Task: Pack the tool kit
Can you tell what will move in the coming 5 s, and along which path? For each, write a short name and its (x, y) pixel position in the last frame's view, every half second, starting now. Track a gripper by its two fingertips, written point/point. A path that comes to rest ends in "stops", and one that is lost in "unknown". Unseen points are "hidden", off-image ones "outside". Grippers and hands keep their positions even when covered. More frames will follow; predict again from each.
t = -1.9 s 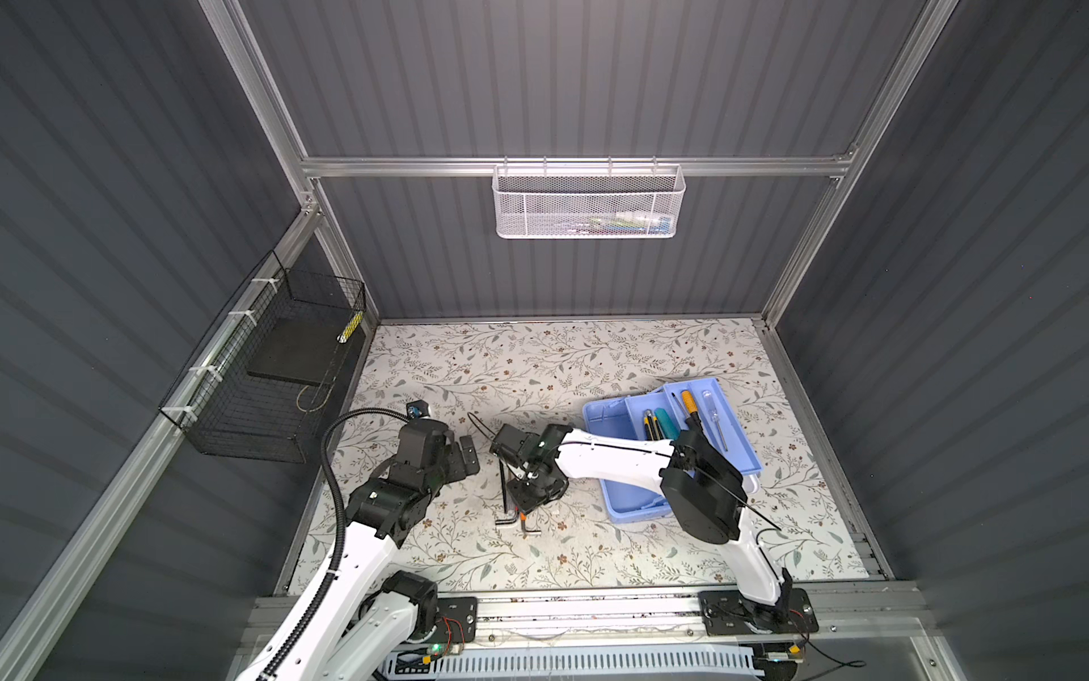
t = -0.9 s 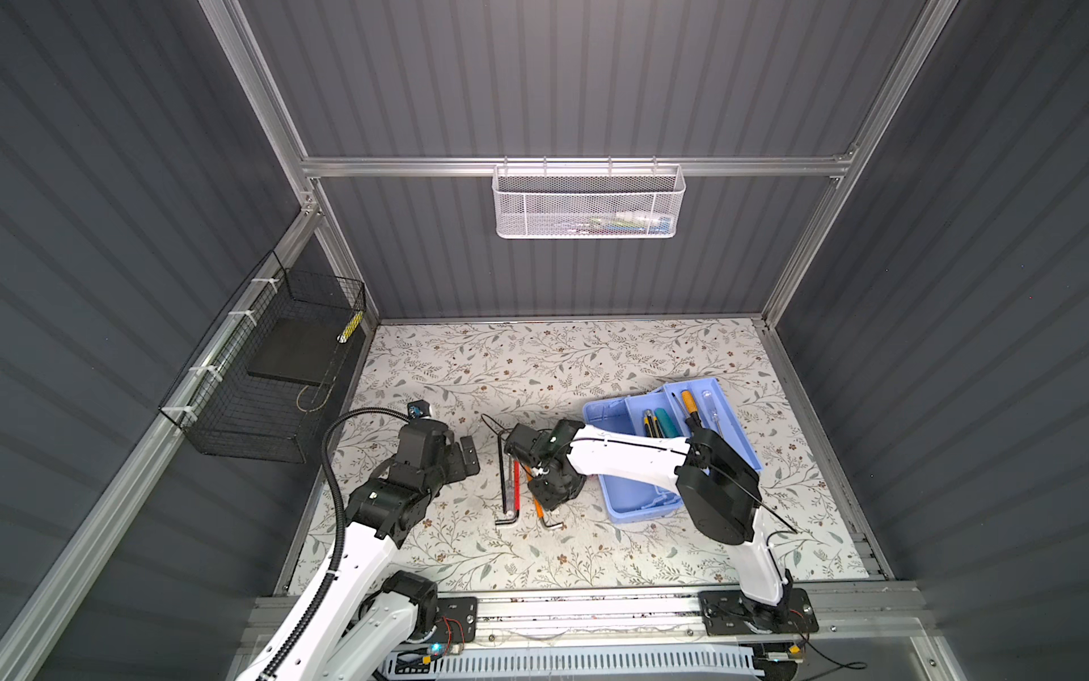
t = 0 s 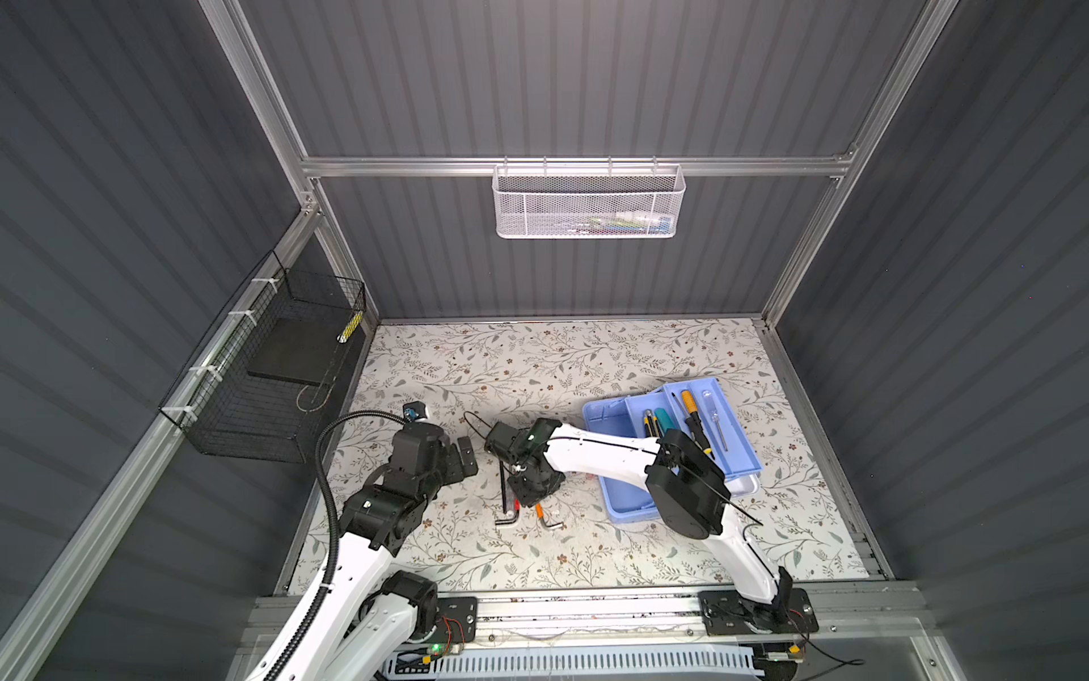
orange hex key: (536, 499) (542, 492) (551, 475) (581, 440) (617, 456) (614, 464) stops
robot's right gripper: (528, 500)/(541, 492) (540, 495)/(544, 493) (543, 475)/(548, 473) (585, 444)/(590, 443) (611, 452)/(616, 451) (607, 461)/(612, 460) (607, 468)/(611, 467) (605, 466)/(618, 463) (572, 441)/(588, 435) (514, 490)/(529, 481) (505, 490)/(518, 482)

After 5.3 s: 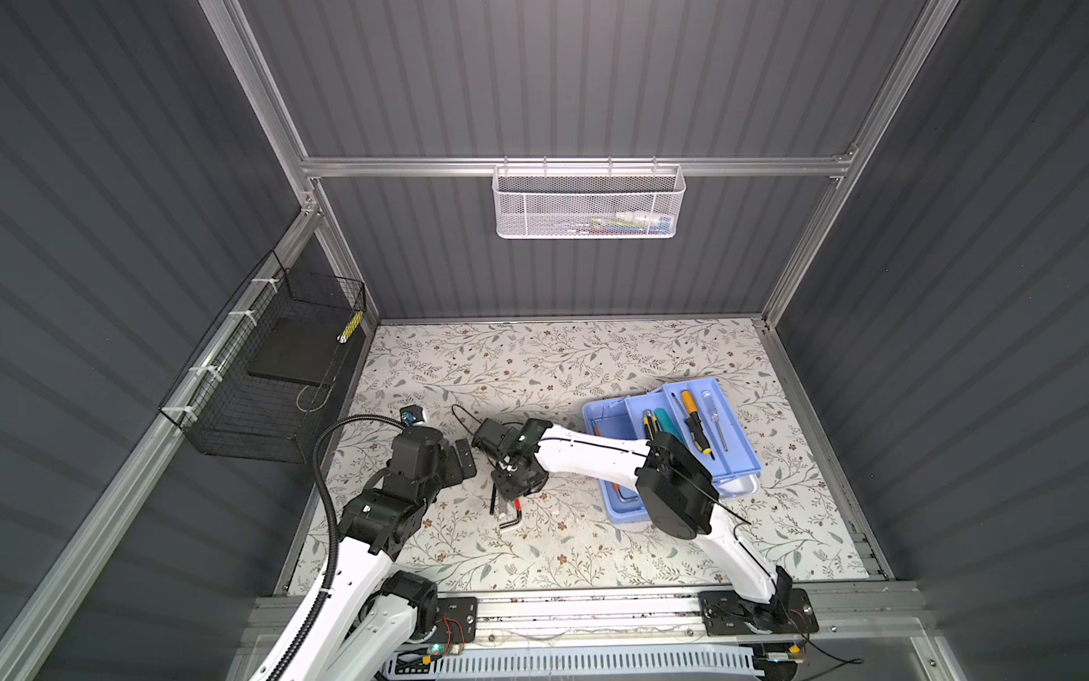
red hex key: (512, 487) (518, 487) (539, 474) (569, 459) (615, 450) (622, 458) stops
robot's left gripper: (420, 458)/(467, 446) (420, 458)/(467, 446) (427, 457)/(473, 446) (437, 460)/(481, 448) (443, 464)/(485, 450) (444, 463)/(486, 450) (443, 465)/(485, 451) (444, 466)/(485, 452) (428, 451)/(473, 436) (423, 444)/(469, 429) (421, 446)/(467, 430)
robot's right gripper: (508, 492)/(520, 485) (512, 486)/(517, 483) (532, 479)/(536, 477) (563, 450)/(568, 448) (615, 445)/(619, 443) (616, 454)/(620, 452) (612, 457)/(616, 455) (608, 458)/(623, 453) (582, 442)/(599, 435) (518, 488)/(530, 477) (519, 488)/(529, 478)

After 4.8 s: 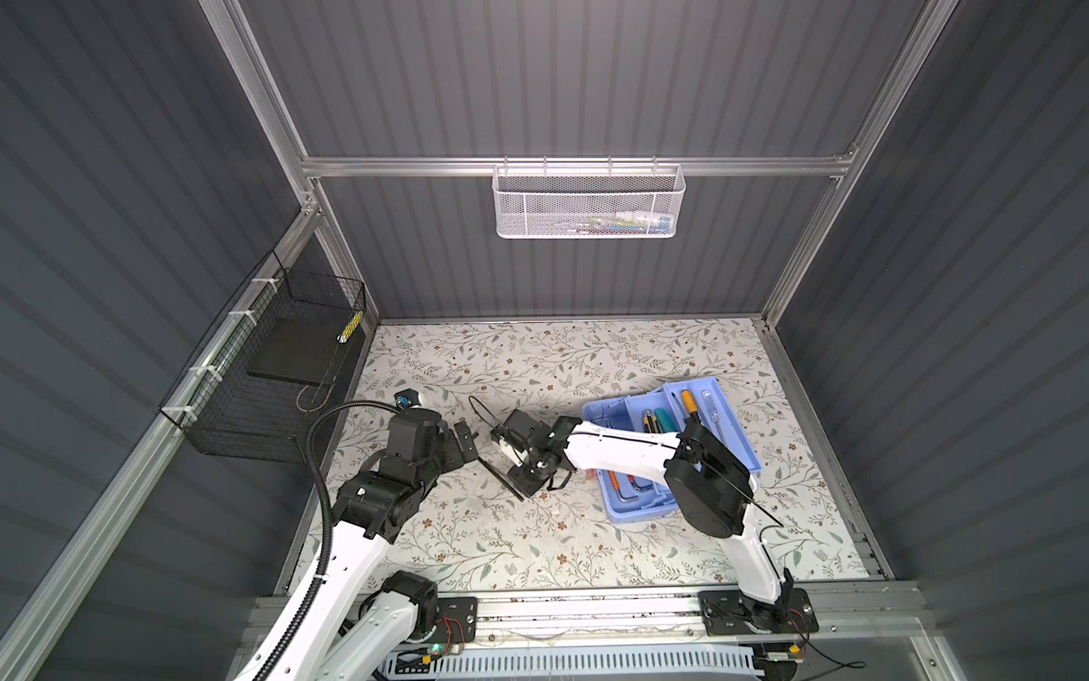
small clear screwdriver: (516, 484) (516, 484) hidden hidden hidden hidden (722, 429) stops
robot's left gripper: (422, 446)/(468, 431) (422, 447)/(468, 432) (425, 448)/(471, 433) (438, 441)/(483, 428) (450, 449)/(491, 435) (450, 446)/(493, 435) (445, 449)/(489, 440) (443, 449)/(487, 440) (436, 449)/(481, 440) (411, 429)/(461, 417) (396, 445)/(448, 431)
robot's right gripper: (516, 487)/(527, 476) (518, 484)/(527, 475) (526, 478)/(532, 474) (569, 435)/(576, 432) (664, 405)/(672, 405) (720, 419)/(728, 420) (732, 427)/(741, 426) (727, 432)/(735, 432) (716, 419)/(738, 416) (581, 427)/(598, 416) (493, 473)/(505, 460)

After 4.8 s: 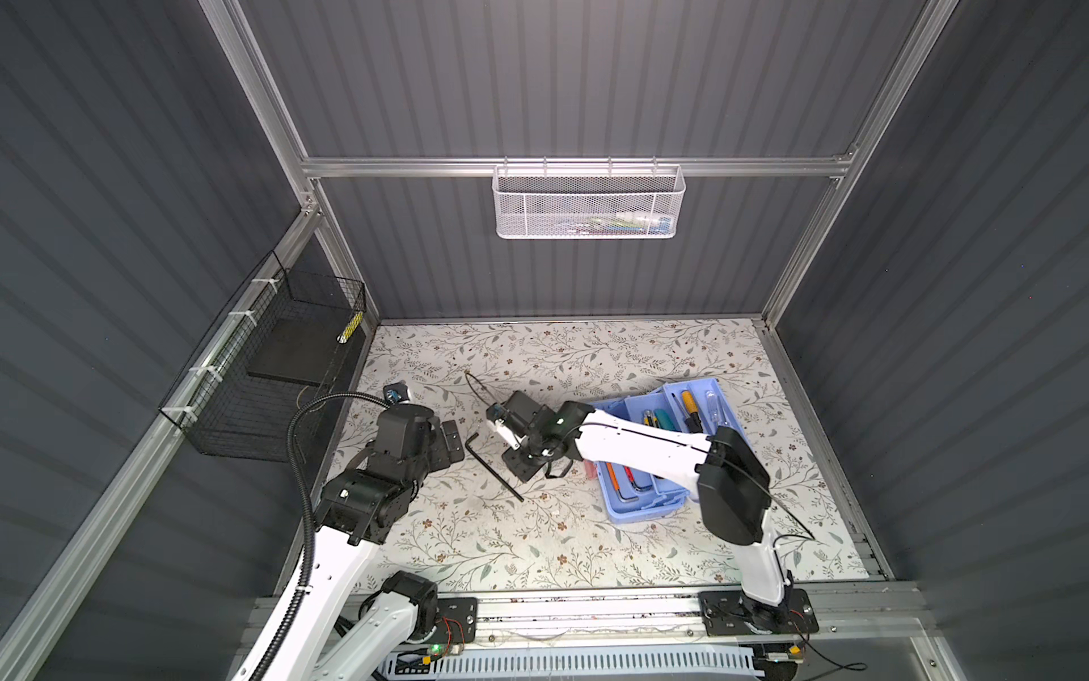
black hex key: (492, 470) (492, 470) (492, 470) (496, 466) (520, 449) (553, 436) (593, 447) (612, 453) stops
robot's left gripper: (400, 442)/(451, 429) (396, 448)/(448, 436) (394, 447)/(447, 435) (395, 446)/(448, 435) (401, 445)/(453, 434) (421, 445)/(470, 436) (451, 448)/(494, 442) (465, 453)/(504, 447) (479, 453)/(516, 447) (498, 462)/(536, 458) (514, 465)/(552, 463)
robot's right gripper: (509, 468)/(522, 455) (481, 470)/(493, 458) (485, 474)/(494, 464) (491, 468)/(493, 466) (500, 455)/(503, 453) (557, 432)/(560, 430) (607, 441)/(611, 441) (606, 447)/(609, 446) (611, 451)/(614, 450) (609, 450)/(615, 448) (605, 429)/(617, 426)

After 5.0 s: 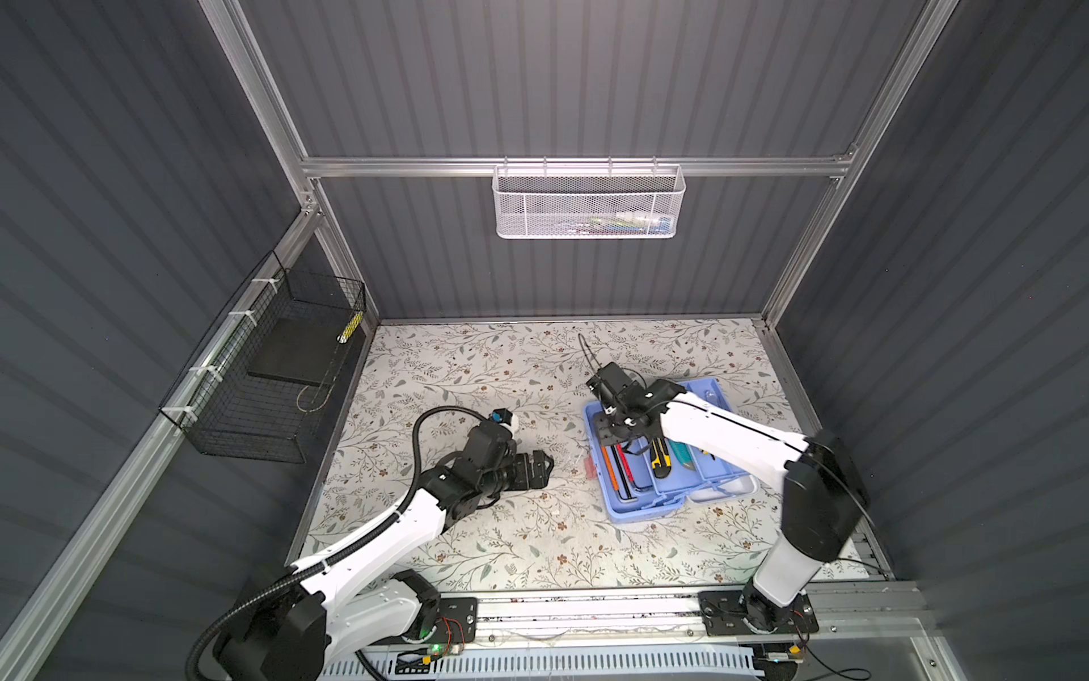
blue toolbox with white lid: (670, 451) (670, 451) (670, 451) (641, 452) (623, 453) (623, 453) (623, 453) (620, 453) (618, 452) (617, 450) (610, 449)
orange hex key: (609, 465) (609, 465) (609, 465) (580, 463) (562, 461) (561, 461) (561, 461) (560, 461) (559, 461) (558, 461) hidden
red hex key: (624, 458) (624, 458) (624, 458) (596, 458) (578, 458) (577, 458) (577, 458) (576, 458) (574, 458) hidden hidden
black hex key: (616, 456) (616, 456) (616, 456) (590, 455) (574, 455) (573, 455) (573, 455) (571, 455) (569, 455) hidden hidden
small clear screwdriver: hidden hidden hidden hidden (676, 439) (676, 439) (676, 439) (672, 442) (663, 441) (646, 438) (630, 439)
robot's left gripper: (514, 465)/(553, 463) (557, 438)/(596, 439) (559, 443)/(598, 445) (535, 440)/(574, 442) (500, 433)/(541, 436) (497, 444)/(519, 445) (531, 444)/(532, 445) stops
robot's right gripper: (605, 429)/(617, 426) (649, 443)/(665, 441) (657, 443)/(674, 443) (687, 425)/(703, 428) (708, 436)/(720, 442) (704, 444)/(711, 449) (688, 447)/(691, 450) (684, 450)/(685, 451) (684, 447)/(684, 448) (686, 435)/(686, 436) (666, 431)/(667, 432)

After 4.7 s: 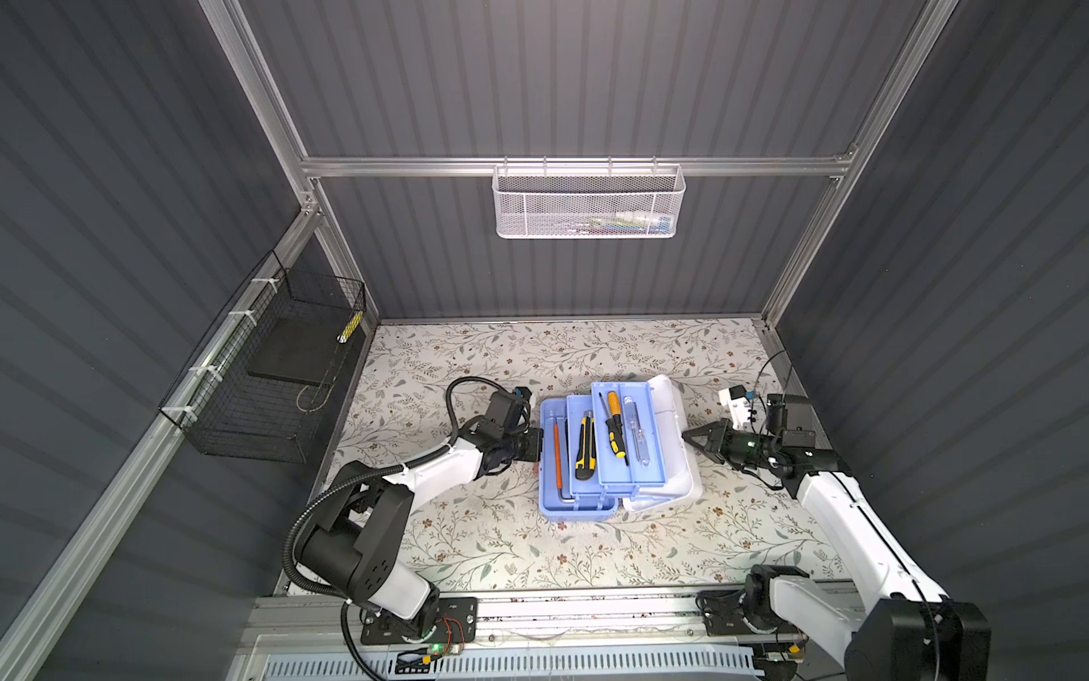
blue toolbox with white lid: (616, 449) (606, 448) (596, 446) (588, 447) (584, 449) (582, 450) (579, 452) (594, 454) (604, 455) (602, 455) (594, 456)
small clear screwdriver: (638, 438) (624, 440) (610, 442) hidden hidden hidden hidden hidden hidden hidden hidden
robot's left gripper: (540, 442)/(541, 442) (535, 443)/(536, 443) (521, 441)/(522, 441) (508, 446)/(508, 446) (495, 441)/(505, 442) (520, 434)/(541, 437) (540, 453)/(558, 456) (564, 464)/(579, 468) (553, 450)/(589, 459) (501, 478)/(544, 487) (512, 480)/(552, 493)
robot's right gripper: (682, 436)/(683, 437) (653, 426)/(655, 427) (632, 422)/(634, 422) (588, 414)/(591, 415) (569, 404)/(577, 404) (602, 456)/(619, 455) (604, 442)/(619, 443) (611, 439)/(627, 440) (623, 449)/(639, 450) (615, 434)/(634, 435) (601, 428)/(617, 429)

